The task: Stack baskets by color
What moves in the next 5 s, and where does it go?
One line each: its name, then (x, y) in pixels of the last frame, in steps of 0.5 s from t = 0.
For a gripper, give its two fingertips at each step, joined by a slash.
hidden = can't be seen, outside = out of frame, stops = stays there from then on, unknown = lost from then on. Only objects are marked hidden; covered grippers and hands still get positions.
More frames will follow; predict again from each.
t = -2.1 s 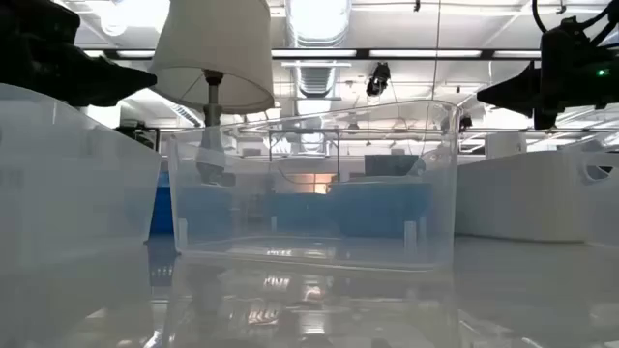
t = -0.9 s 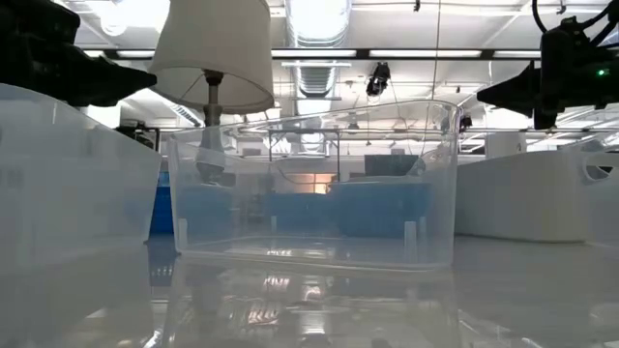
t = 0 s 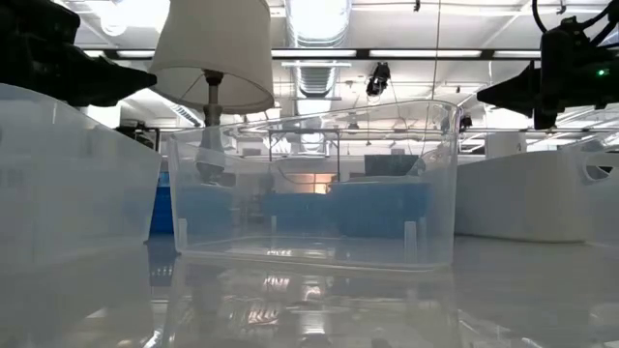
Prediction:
robot's left gripper: (150, 83)/(142, 82) (150, 83)/(142, 82) (150, 83)/(142, 82) (144, 28)/(134, 12) outside (135, 4)/outside (135, 4)/outside outside stops
robot's right gripper: (472, 114)/(472, 114) (472, 114)/(472, 114) (471, 112)/(471, 112) (471, 108)/(471, 108) (493, 27)/(493, 27) (450, 9)/(450, 9) outside outside outside outside/(270, 26) (247, 116)/(259, 134)

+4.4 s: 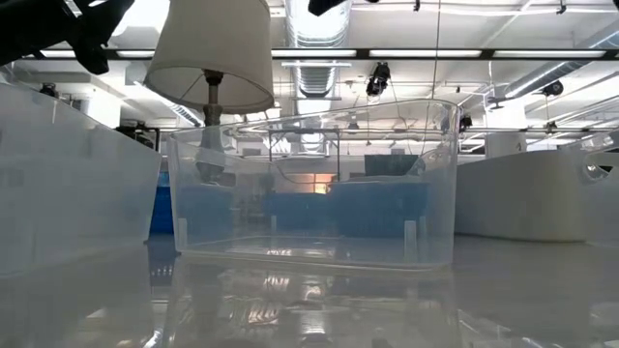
clear plastic basket: (317, 189) (317, 189) (317, 189) (296, 168) (352, 64) (479, 18) (576, 22) (602, 61) (602, 106) (604, 108) (608, 121)
robot's right gripper: outside/(297, 15) (249, 99)/(260, 117) (246, 165)/(257, 172) (257, 142)/(257, 142) outside outside outside outside outside outside outside

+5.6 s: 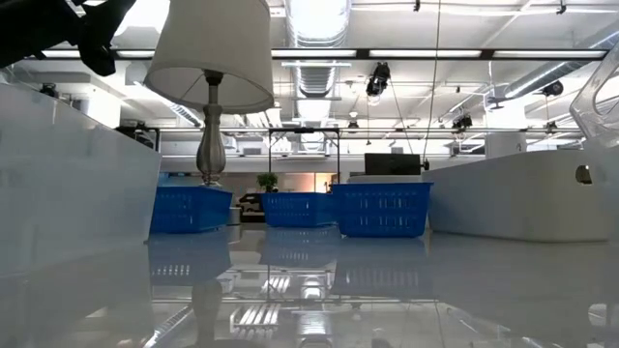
clear plastic basket: (609, 121) (607, 159) (607, 179) stops
robot's left gripper: outside outside (144, 4)/outside (178, 12)/outside (248, 14)/outside (311, 66)/(318, 47) (341, 103)/(357, 87) (348, 133)/(369, 123) (344, 145)/(365, 137) (327, 170)/(347, 166) (329, 193)/(348, 188)
robot's right gripper: outside outside outside (583, 26)/(571, 28) (523, 1)/(519, 3) outside outside outside outside stops

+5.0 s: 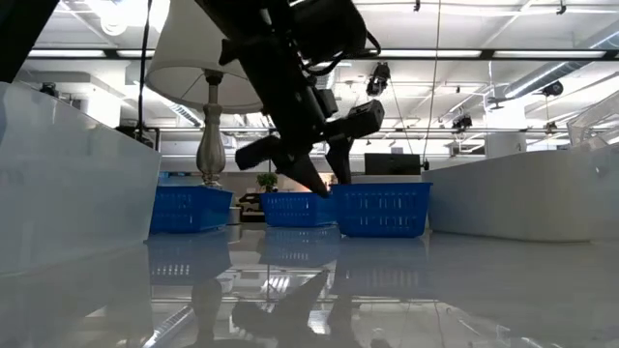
blue slotted basket: (381, 209) (376, 203) (356, 175) (270, 136) (184, 142) (180, 154) (177, 166) (178, 169) (178, 169) (177, 167) (175, 162)
robot's left gripper: (329, 193)/(348, 188) (333, 201)/(341, 198) (333, 164)/(333, 164) (233, 114)/(233, 114) (163, 125)/(163, 125) (160, 135)/(160, 135) (155, 142)/(161, 143) (158, 134)/(172, 136) (179, 126)/(184, 127) (169, 121)/(166, 122) (180, 151)/(177, 153)

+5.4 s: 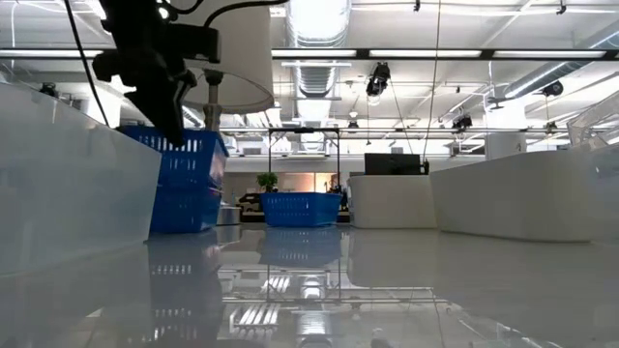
blue slotted basket: (174, 158) (169, 177) (176, 202) stops
blue slotted basket: (301, 209) (301, 209) (301, 209) (301, 209) (301, 209) (301, 209) (300, 210) (292, 175) (282, 132) (244, 134) (200, 146)
robot's left gripper: (183, 143)/(183, 144) (177, 164)/(177, 164) (187, 158)/(185, 160) (297, 73)/(301, 70) (313, 151)/(315, 156) (313, 181)/(314, 185) (313, 204)/(313, 208) (321, 189)/(321, 189) (325, 106)/(325, 106) (224, 111)/(224, 111) (215, 151)/(215, 151)

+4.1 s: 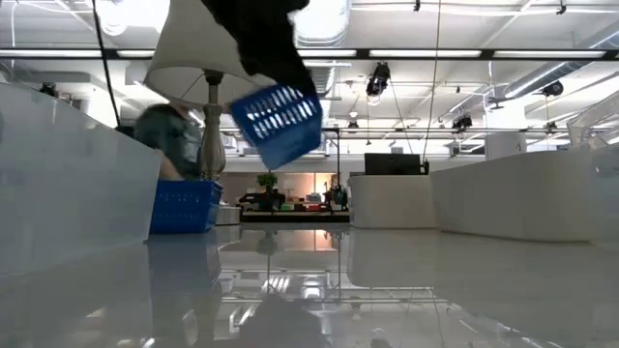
blue slotted basket: (280, 124) (236, 136) (192, 149) (174, 157) (175, 165) (177, 190) (178, 195) stops
robot's left gripper: (312, 90)/(312, 90) (219, 127)/(219, 127) (215, 151)/(215, 151) (212, 154)/(212, 154) (208, 157)/(208, 157) (209, 156)/(207, 158) (234, 139)/(236, 140) (309, 76)/(312, 70) (250, 80)/(252, 70) (205, 54)/(207, 38) (127, 85)/(136, 66)

